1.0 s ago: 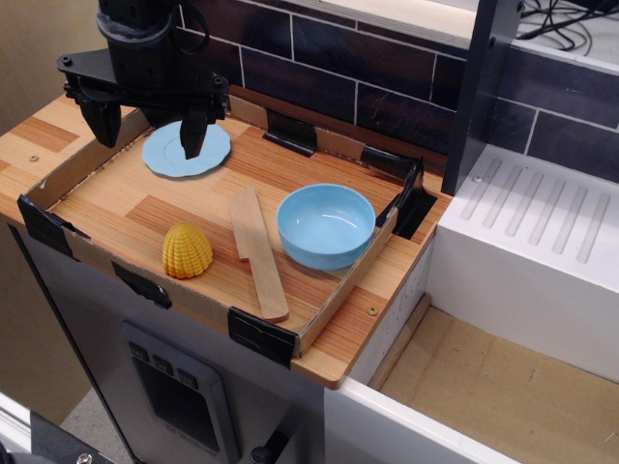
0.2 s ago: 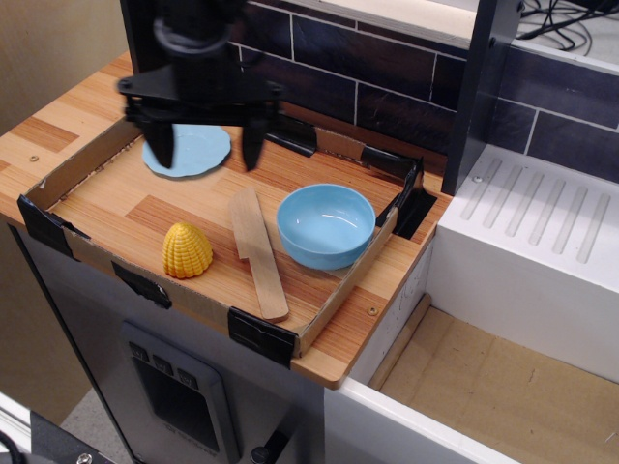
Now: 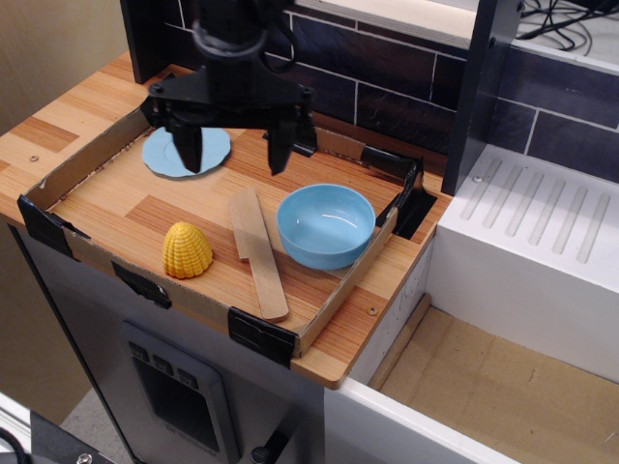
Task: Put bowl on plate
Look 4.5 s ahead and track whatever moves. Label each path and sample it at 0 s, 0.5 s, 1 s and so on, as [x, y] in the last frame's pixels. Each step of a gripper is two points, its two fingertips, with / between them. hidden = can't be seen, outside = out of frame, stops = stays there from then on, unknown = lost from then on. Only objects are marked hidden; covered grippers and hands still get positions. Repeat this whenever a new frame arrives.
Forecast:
light blue bowl: [326, 225] [326, 225] [326, 225] [331, 220] [337, 215] [251, 118] [178, 112] [179, 126] [186, 129] [177, 132]
black robot gripper: [193, 172]/[277, 174] [224, 204]/[305, 205] [254, 236]/[334, 237] [267, 234]/[317, 231] [280, 232]/[301, 224] [203, 150]/[220, 132] [137, 143]/[155, 126] [141, 155]/[158, 139] [146, 157]/[166, 140] [125, 134]/[165, 120]

